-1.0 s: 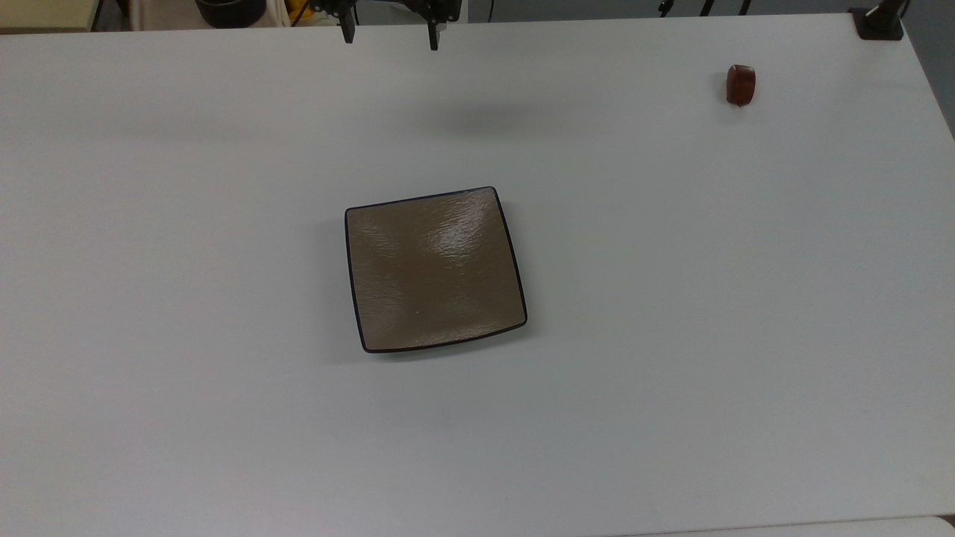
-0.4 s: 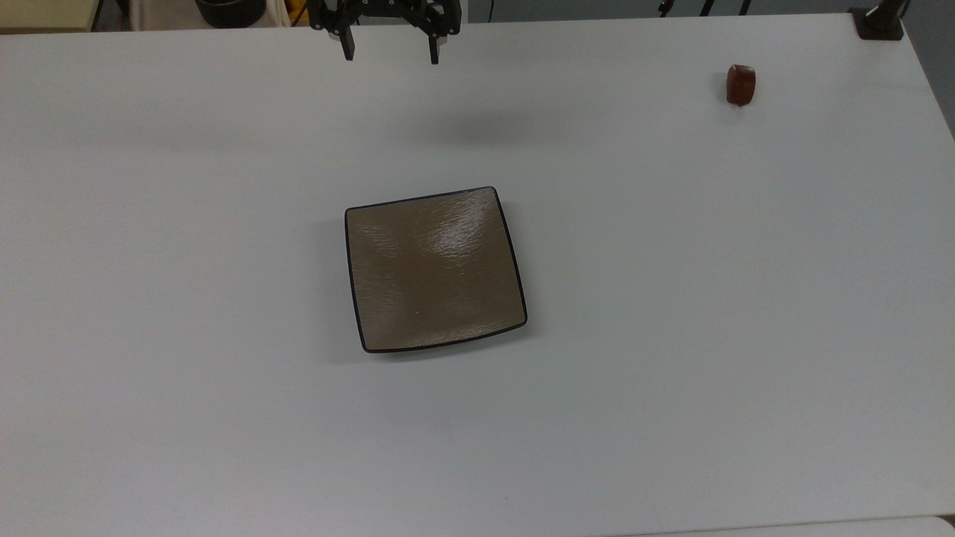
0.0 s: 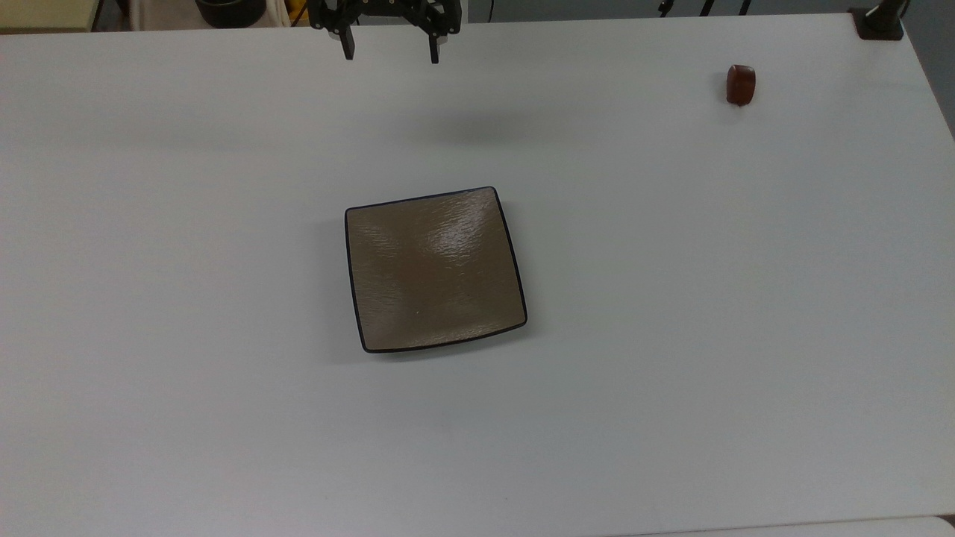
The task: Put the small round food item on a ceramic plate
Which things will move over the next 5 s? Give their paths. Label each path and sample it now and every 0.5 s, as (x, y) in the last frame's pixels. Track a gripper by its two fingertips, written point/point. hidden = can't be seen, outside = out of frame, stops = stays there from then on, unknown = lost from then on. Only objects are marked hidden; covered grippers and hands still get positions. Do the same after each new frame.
small reddish-brown food item: (740, 85) (740, 85) (740, 85) (740, 85) (740, 85) (740, 85) (744, 88) (732, 83) (647, 89) (528, 139) (434, 194)
gripper: (357, 59)/(433, 63) (423, 62)/(498, 59) (584, 54)/(656, 44) (676, 64)/(741, 52) (717, 65)/(774, 49) (711, 85)/(764, 72) (725, 98)/(746, 93) (717, 91)/(739, 86) (623, 94)/(646, 88) (508, 141)/(534, 137) (420, 191)/(449, 192)

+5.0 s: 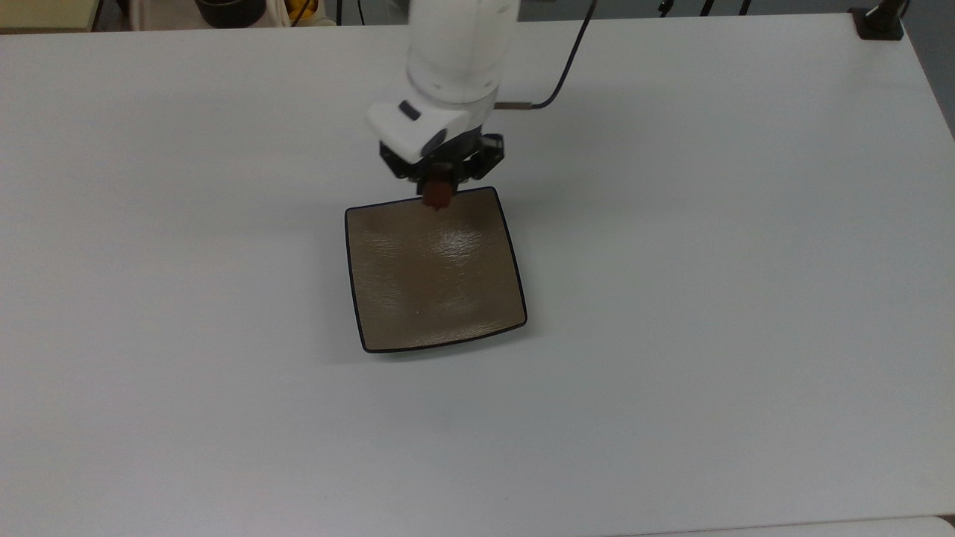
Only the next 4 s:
small reddish-brown food item: (437, 188) (402, 260) (406, 279) stops
gripper: (426, 186)/(455, 187) (388, 262)/(420, 266) (391, 265)/(454, 274) (412, 165)/(482, 174) (420, 96)/(489, 104) (401, 46)/(474, 49) (388, 45)/(461, 47) (380, 54)/(454, 58) (381, 57)/(455, 60)

